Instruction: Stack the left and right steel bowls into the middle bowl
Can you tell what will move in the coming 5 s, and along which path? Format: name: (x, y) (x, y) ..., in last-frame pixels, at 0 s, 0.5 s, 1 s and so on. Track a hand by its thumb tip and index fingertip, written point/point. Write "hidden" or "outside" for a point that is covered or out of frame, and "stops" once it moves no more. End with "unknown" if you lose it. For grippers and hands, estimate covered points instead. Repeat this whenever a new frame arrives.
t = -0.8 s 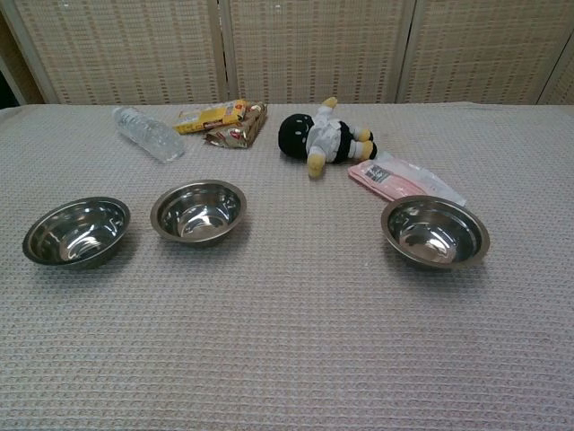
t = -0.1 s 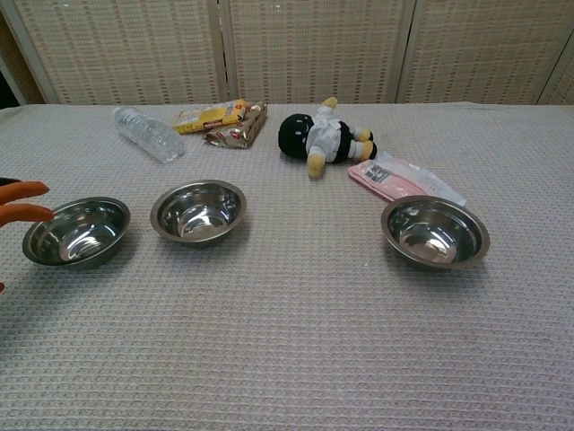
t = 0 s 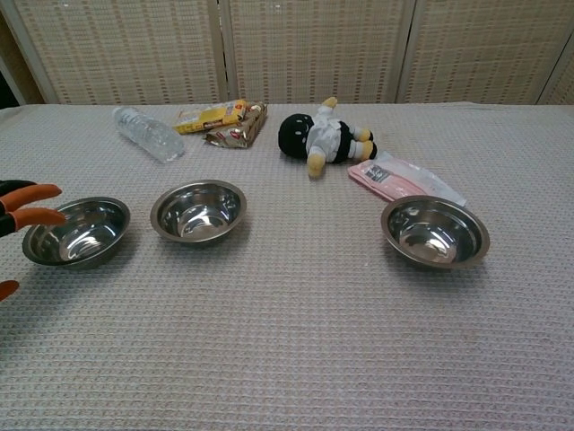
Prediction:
steel bowl: (77, 233) (77, 233) (90, 220) (129, 193) (180, 194) (198, 209) stops
steel bowl: (435, 233) (435, 233) (435, 233) (435, 233) (435, 233) (435, 233) (435, 233) (435, 233) (411, 219) (307, 180) (219, 183)
left robot hand: (18, 285)/(65, 219) (59, 279)/(85, 249) (68, 257)/(76, 244) (107, 226)/(107, 219) (154, 217)/(178, 180) (152, 233)/(194, 165) (29, 256)/(74, 171) outside outside outside outside
right robot hand: outside outside outside outside outside outside (559, 271)/(494, 163) (488, 274)/(460, 225) (430, 260)/(427, 247) (327, 218)/(327, 208) (238, 211)/(218, 175)

